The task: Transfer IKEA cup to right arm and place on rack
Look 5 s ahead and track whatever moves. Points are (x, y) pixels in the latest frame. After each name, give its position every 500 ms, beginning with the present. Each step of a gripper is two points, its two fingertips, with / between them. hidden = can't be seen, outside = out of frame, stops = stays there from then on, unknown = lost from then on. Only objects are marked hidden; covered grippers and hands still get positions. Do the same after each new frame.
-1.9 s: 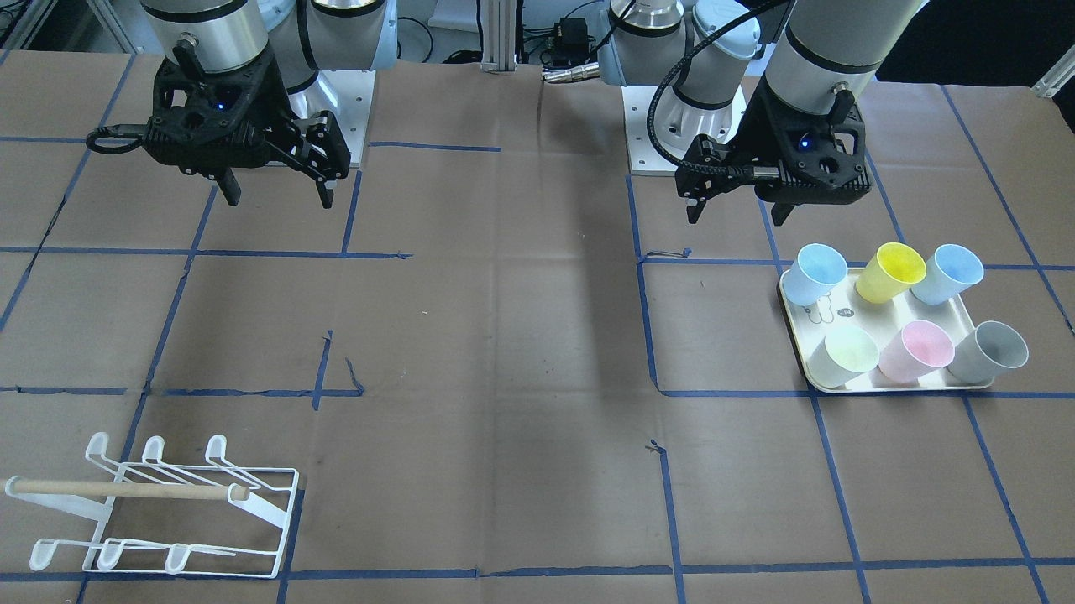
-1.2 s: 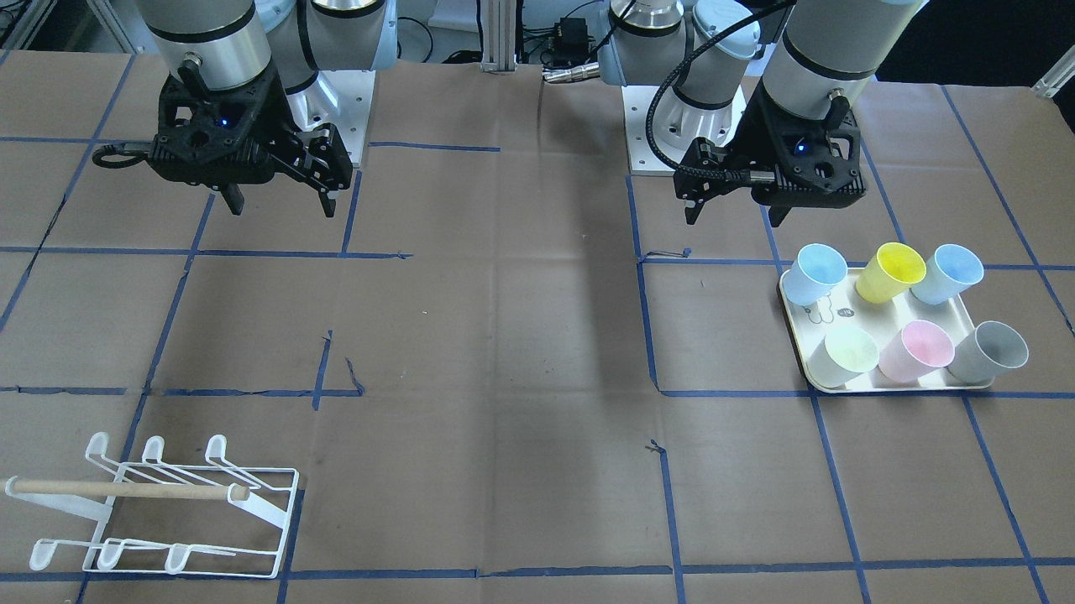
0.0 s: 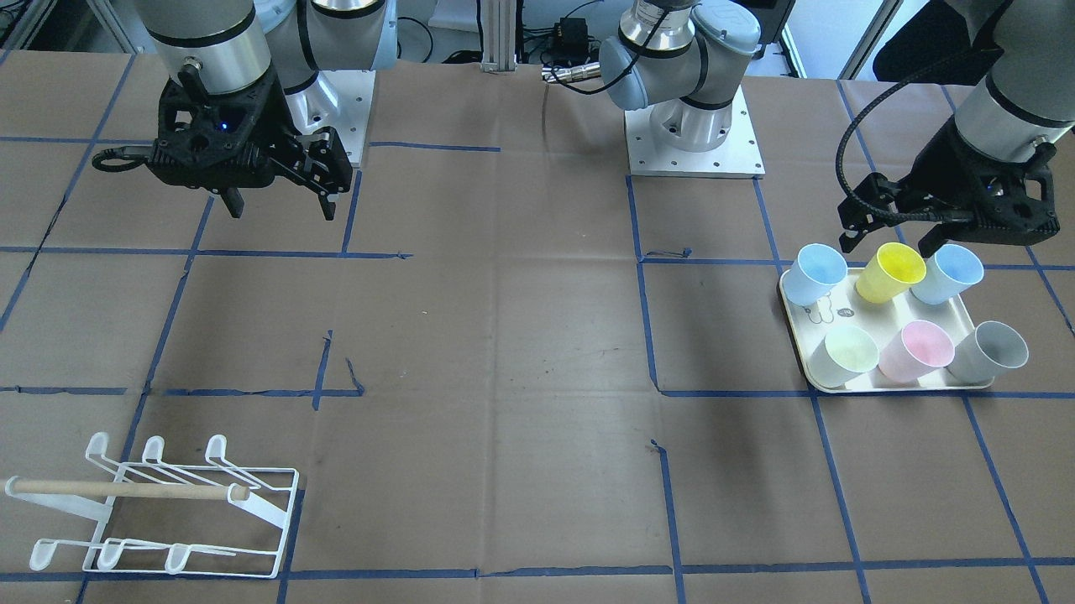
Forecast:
white cup: (843, 354) (843, 354) (843, 354) (843, 354) (843, 354) (845, 356) (851, 357) (869, 350) (902, 348) (896, 353) (800, 376)
robot's left gripper: (914, 250)/(842, 246) (899, 289)/(833, 286) (874, 320)/(812, 318) (862, 341)/(804, 340) (865, 339)/(810, 340) (854, 344)/(813, 344) (835, 347)/(833, 347) (852, 331)/(851, 331) (905, 316)/(904, 316) (895, 351)/(893, 350) (851, 414)/(849, 412)
robot's right gripper: (328, 215)/(245, 213) (330, 221)/(247, 219) (329, 222)/(247, 220) (330, 223)/(248, 221) (330, 257)/(246, 255) (379, 291)/(299, 304) (443, 280)/(375, 309) (458, 262)/(407, 291) (456, 228)/(430, 264) (443, 211)/(433, 254) (438, 220)/(436, 266)

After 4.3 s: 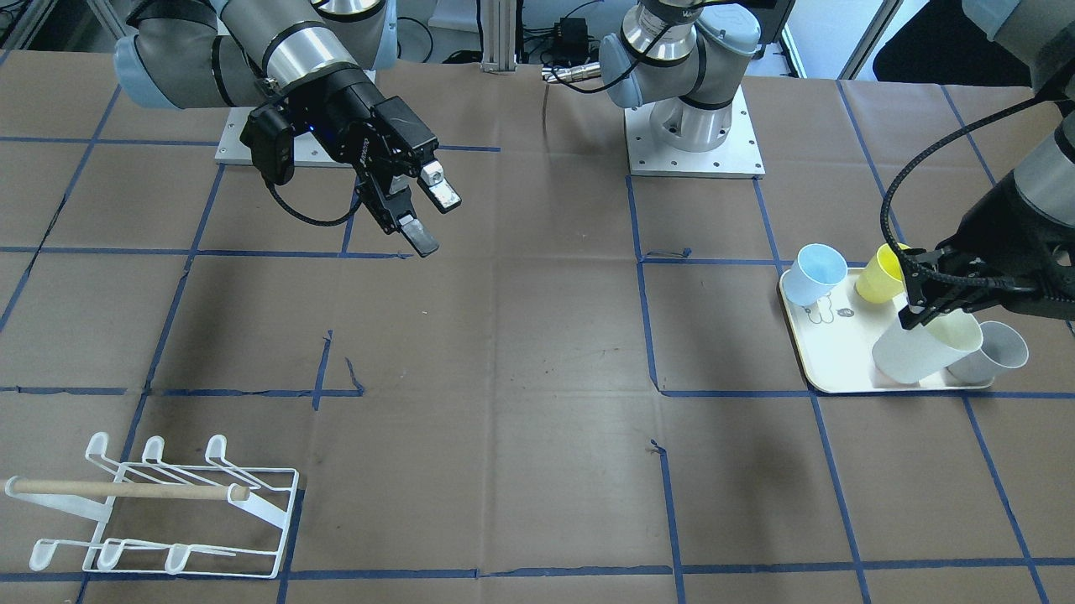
white cup: (925, 346) (830, 369) (734, 392) (643, 401) (563, 377) (538, 365) (525, 356) (514, 347) stops
robot's left gripper: (901, 332)/(899, 332) (873, 401)/(871, 400) (778, 402)/(776, 400) (623, 358)/(622, 357) (563, 341)/(562, 340) (523, 318)/(522, 317) (518, 311)/(517, 310) stops
robot's right gripper: (447, 208)/(433, 250) (439, 219)/(435, 265) (438, 230)/(437, 272) (430, 242)/(437, 277) (432, 255)/(444, 281) (450, 279)/(457, 293) (455, 318)/(462, 323) (462, 350)/(466, 347) (475, 352)/(477, 348) (492, 363)/(491, 357) (498, 368)/(496, 362)

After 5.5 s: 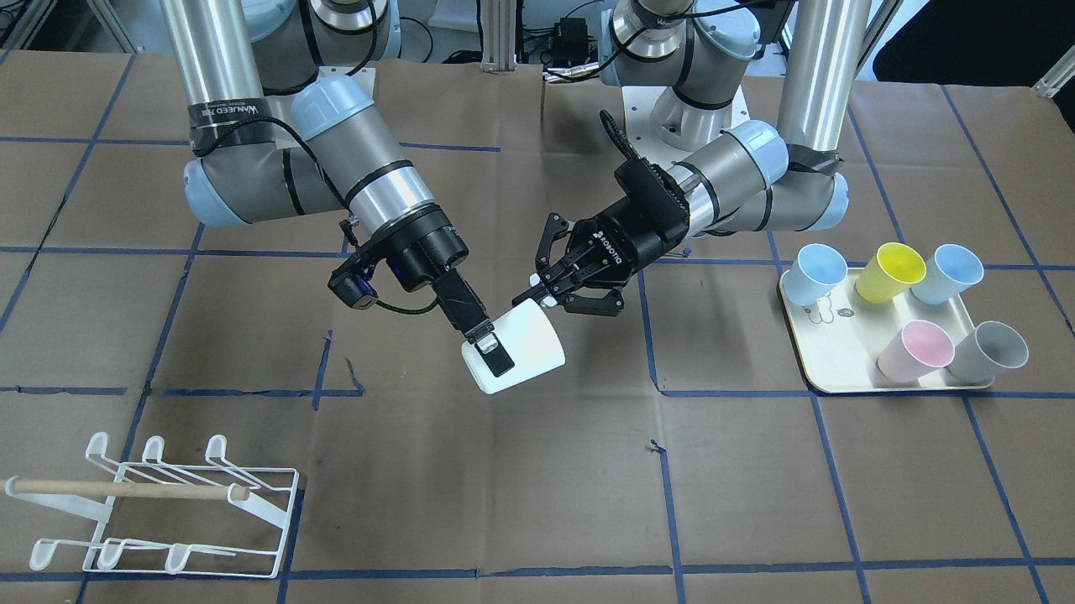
white cup: (514, 347) (515, 346) (516, 345) (517, 344) (485, 360) (453, 376) (351, 428) (244, 483) (156, 526) (102, 555) (123, 555)
robot's left gripper: (515, 310)/(514, 308) (515, 310)/(514, 308) (516, 311)/(515, 309) (531, 325)/(511, 297) (604, 351)/(556, 296) (706, 395)/(641, 339) (824, 460)/(737, 438) (806, 385)/(721, 379) (793, 255)/(713, 251) (837, 210)/(764, 207) (873, 202)/(810, 203)
robot's right gripper: (504, 370)/(500, 364) (505, 379)/(501, 374) (509, 380)/(505, 375) (508, 378)/(505, 374) (508, 379)/(505, 374) (455, 404)/(453, 401) (360, 454)/(332, 461) (258, 506)/(198, 516) (121, 573)/(39, 579) (132, 578)/(51, 583) (158, 572)/(82, 578)

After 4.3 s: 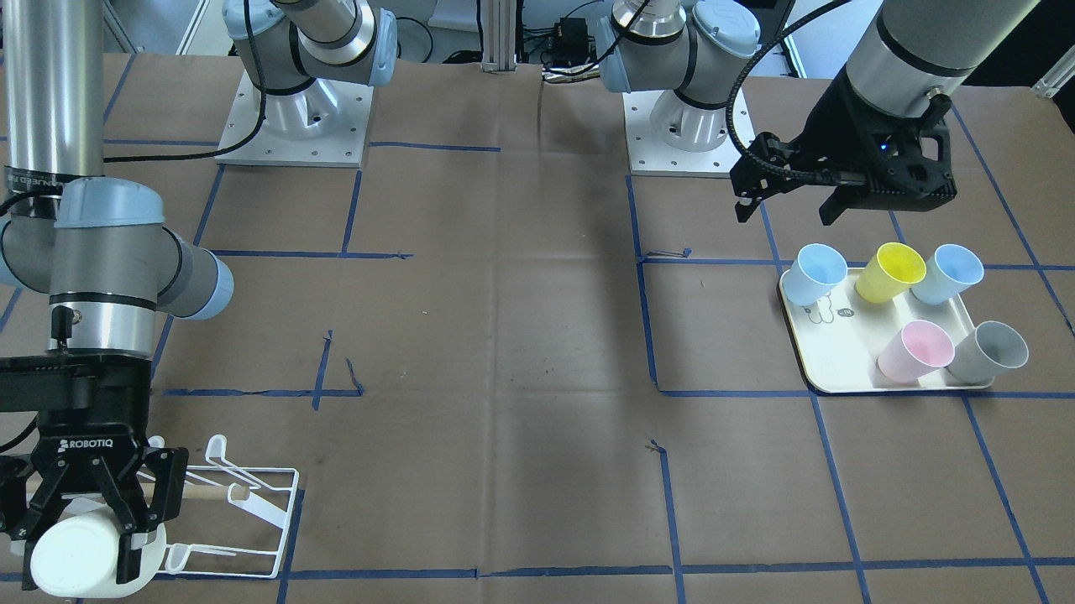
white cup: (96, 555) (117, 555) (137, 555) (158, 555) (176, 559) (195, 562) stops
light blue cup: (815, 275) (815, 275) (815, 275) (815, 275) (815, 275) (815, 275) (826, 276) (839, 276) (875, 270) (870, 295) (825, 343)
robot's left gripper: (818, 221)/(742, 218) (870, 199)/(805, 198) (866, 221)/(807, 224) (840, 256)/(785, 258) (827, 270)/(774, 270) (830, 272)/(777, 273) (825, 269)/(793, 270) (811, 269)/(810, 269) (876, 251)/(875, 250) (945, 293)/(943, 293) (923, 368)/(921, 367)
robot's right gripper: (116, 584)/(33, 589) (155, 568)/(79, 574) (162, 583)/(86, 590) (187, 580)/(114, 587) (205, 562)/(106, 572) (187, 544)/(78, 555) (255, 473)/(137, 493) (339, 380)/(254, 406) (389, 328)/(347, 358) (384, 316)/(385, 338) (379, 310)/(392, 333)

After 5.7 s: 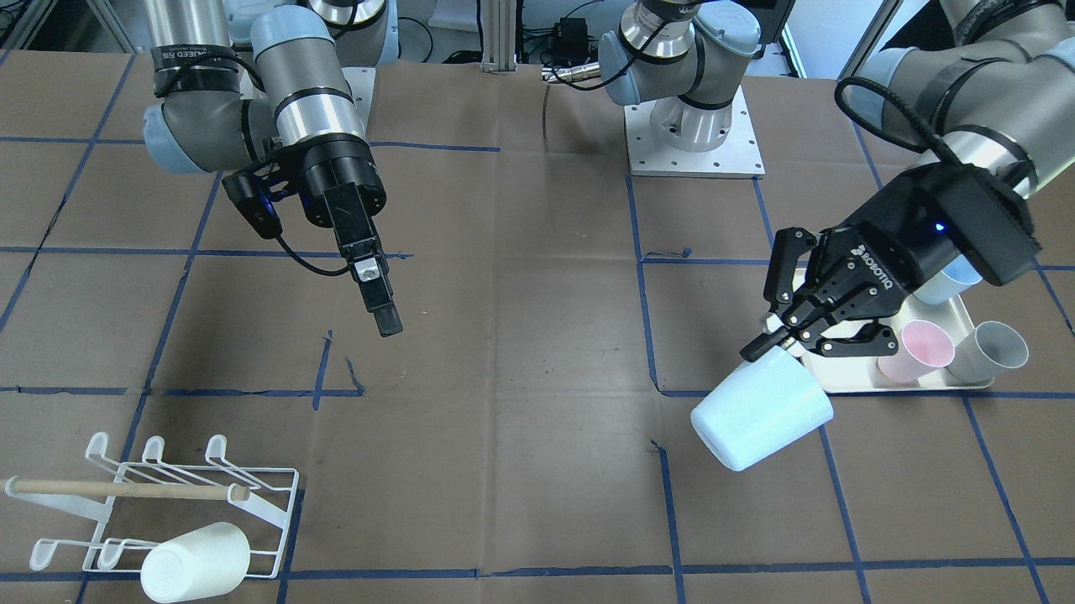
light blue cup: (761, 409) (677, 380) (593, 351) (533, 328) (530, 322) stops
robot's left gripper: (745, 361)/(743, 359) (630, 333)/(628, 331) (552, 306)/(551, 304) (530, 290)/(529, 288) (529, 287)/(528, 285) (529, 286)/(528, 284) (529, 286)/(528, 284) (529, 286)/(528, 284) (529, 286)/(528, 284) (530, 289)/(528, 284) (551, 312)/(522, 263)
robot's right gripper: (379, 312)/(392, 334) (394, 308)/(405, 330) (445, 290)/(451, 313) (471, 292)/(477, 309) (486, 318)/(494, 325) (500, 331)/(507, 334) (509, 335)/(515, 339) (514, 338)/(518, 342) (517, 341)/(521, 345) stops

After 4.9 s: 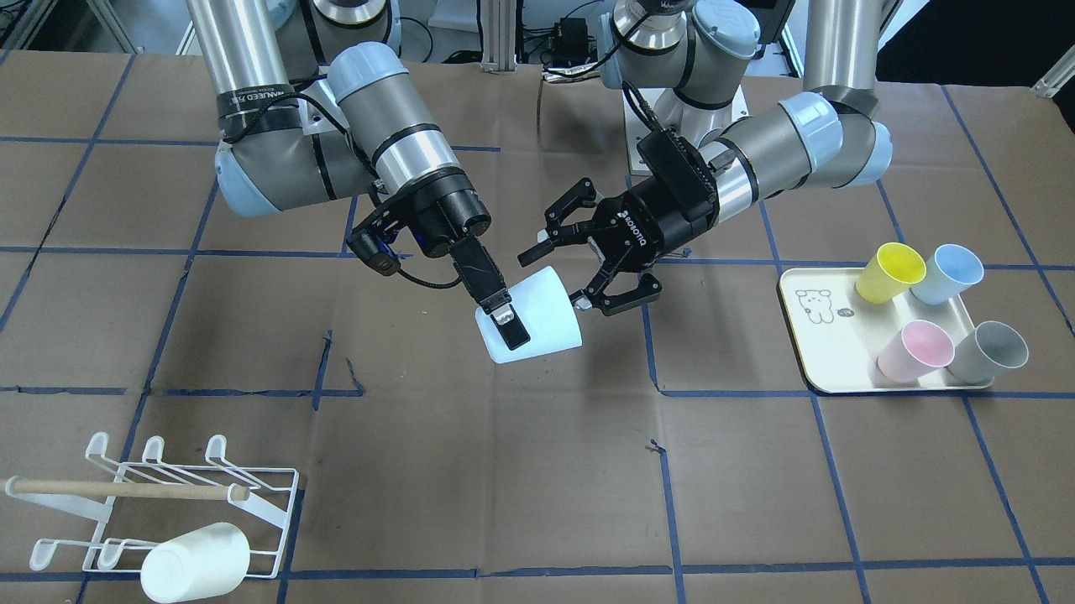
light blue cup: (529, 315) (526, 317) (485, 341) (398, 375) (310, 412) (206, 467) (103, 523) (12, 572) (34, 569) (55, 566) (74, 564)
robot's left gripper: (547, 309)/(521, 266) (624, 335)/(572, 265) (717, 379)/(649, 318) (811, 416)/(730, 390) (801, 350)/(722, 350) (799, 277)/(722, 283) (787, 256)/(711, 260) (779, 250)/(702, 255) stops
robot's right gripper: (520, 345)/(523, 348) (517, 349)/(520, 351) (455, 380)/(463, 381) (372, 411)/(360, 420) (286, 439)/(246, 452) (102, 490)/(40, 494) outside outside (9, 591)/outside (35, 577)/outside (22, 579)/outside

